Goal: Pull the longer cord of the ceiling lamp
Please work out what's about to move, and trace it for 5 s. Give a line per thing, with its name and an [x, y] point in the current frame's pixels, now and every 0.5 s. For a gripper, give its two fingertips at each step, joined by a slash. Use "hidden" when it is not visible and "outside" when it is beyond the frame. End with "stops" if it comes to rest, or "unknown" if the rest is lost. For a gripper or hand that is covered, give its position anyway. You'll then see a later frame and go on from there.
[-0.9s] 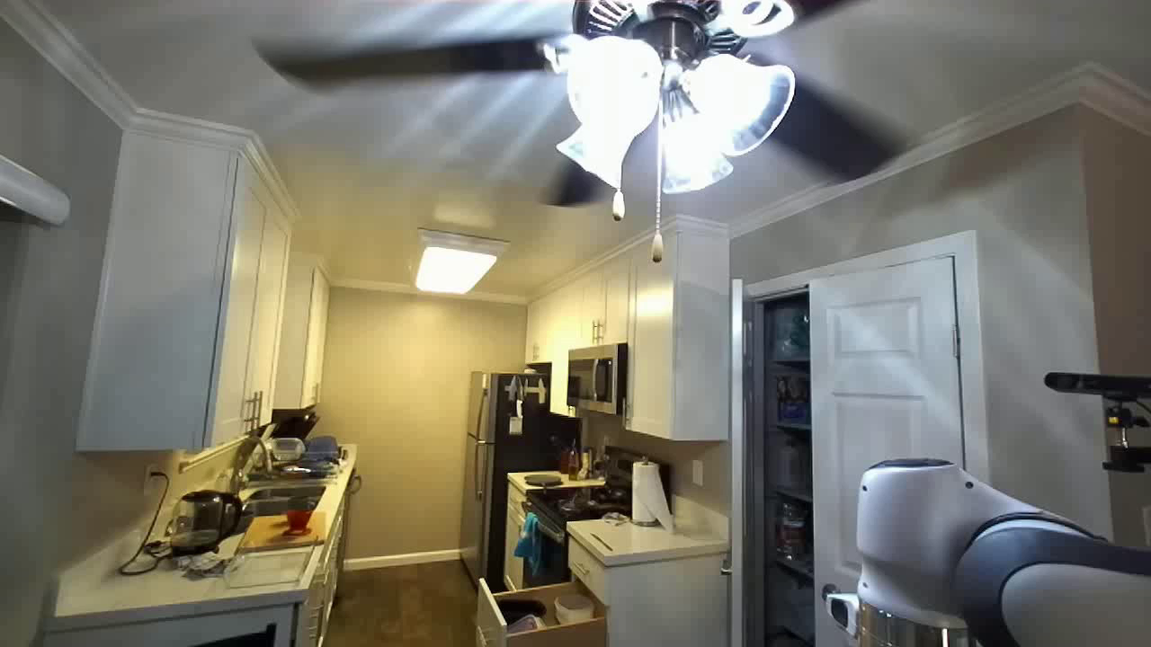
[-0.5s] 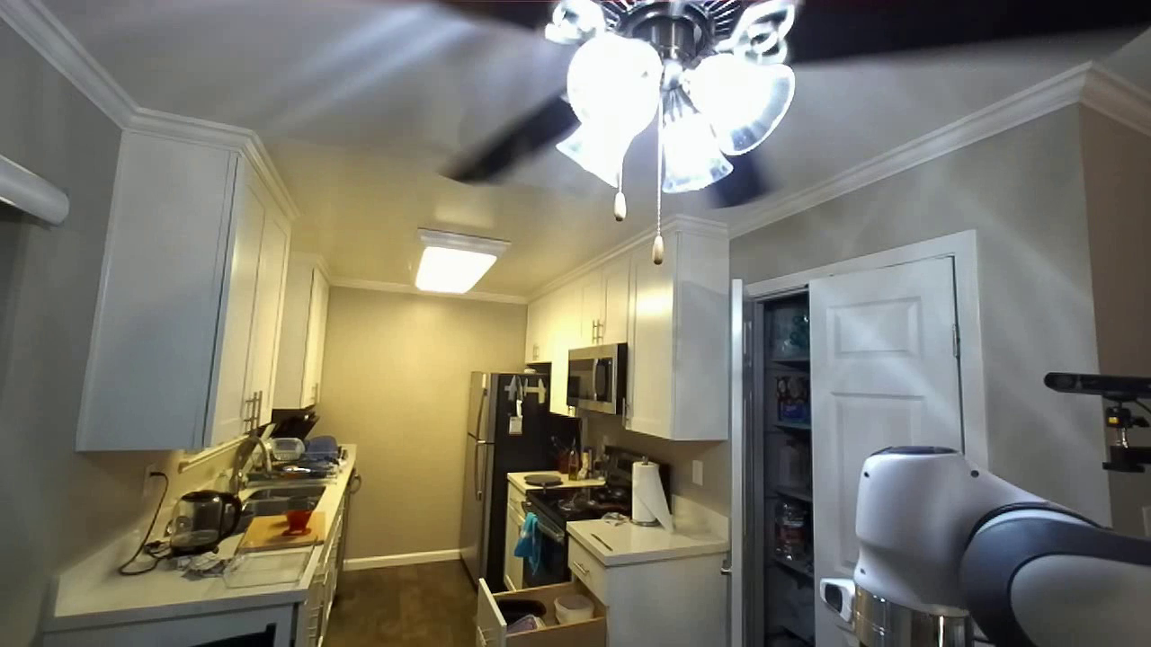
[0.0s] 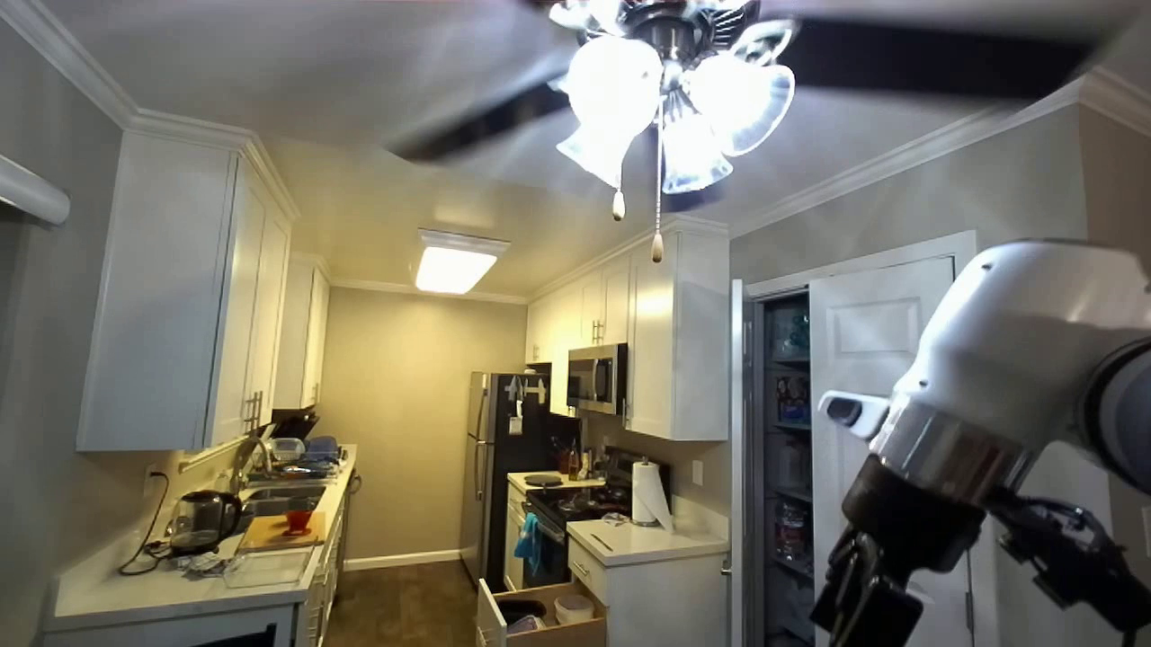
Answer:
gripper: [822, 628]/outside [724, 388]/[702, 414] [684, 254]/[643, 259] [687, 248]/[644, 252] [700, 235]/[655, 237] [708, 222]/[658, 219] [693, 254]/[645, 248] [689, 249]/[641, 242] [675, 252]/[636, 247] [663, 250]/[648, 248] [658, 250]/[653, 250]

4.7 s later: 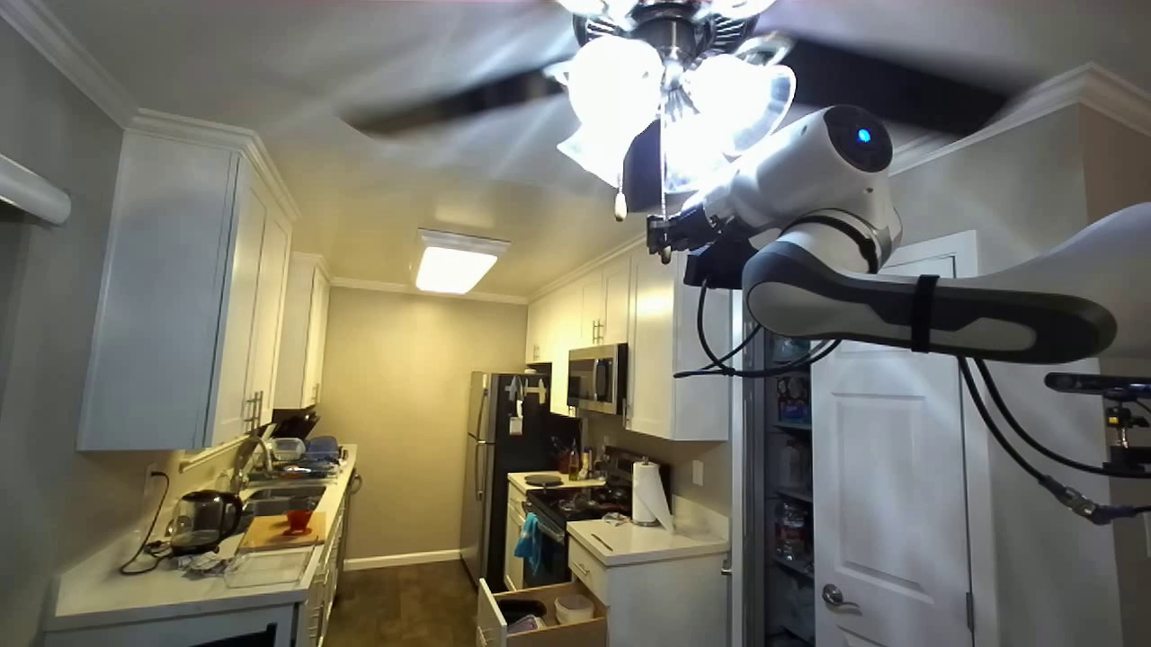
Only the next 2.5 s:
gripper: [660, 250]/[652, 249] [657, 255]/[652, 254] [663, 258]/[658, 258] [669, 280]/[641, 276] [677, 300]/[631, 293] [678, 300]/[632, 293]

